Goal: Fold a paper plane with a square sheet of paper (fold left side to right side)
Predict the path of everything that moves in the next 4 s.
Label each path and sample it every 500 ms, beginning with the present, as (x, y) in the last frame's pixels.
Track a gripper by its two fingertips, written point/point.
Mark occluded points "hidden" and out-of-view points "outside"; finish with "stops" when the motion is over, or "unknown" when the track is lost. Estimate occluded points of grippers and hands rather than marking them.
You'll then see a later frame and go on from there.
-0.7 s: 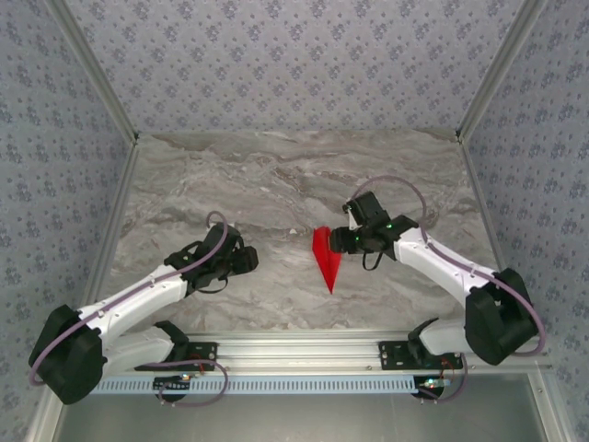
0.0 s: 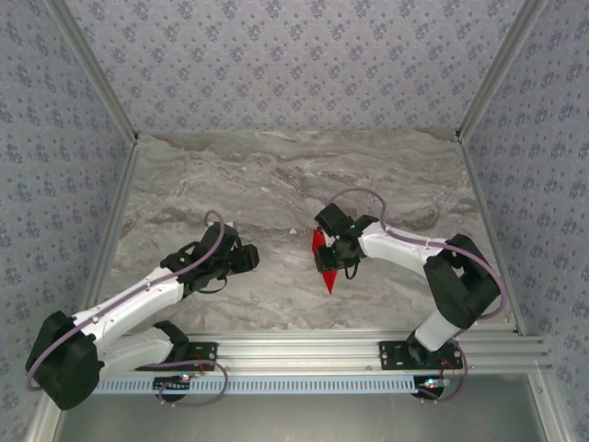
red paper plane: (326, 255) (325, 223) (324, 204) stops
robot's left gripper: (236, 258)/(253, 255) (234, 257)/(254, 253) (234, 260)/(262, 257) (234, 260)/(262, 257) (205, 236)/(232, 225) (158, 229)/(191, 220) (158, 227)/(190, 222) (168, 218)/(198, 215) (167, 211)/(198, 208)
robot's right gripper: (322, 266)/(333, 264) (326, 247)/(326, 247) (323, 212)/(324, 212) (321, 214)/(328, 214) (332, 204)/(360, 200) (410, 222)/(443, 232) (397, 212)/(430, 217) (392, 212)/(424, 214) (392, 211)/(424, 214)

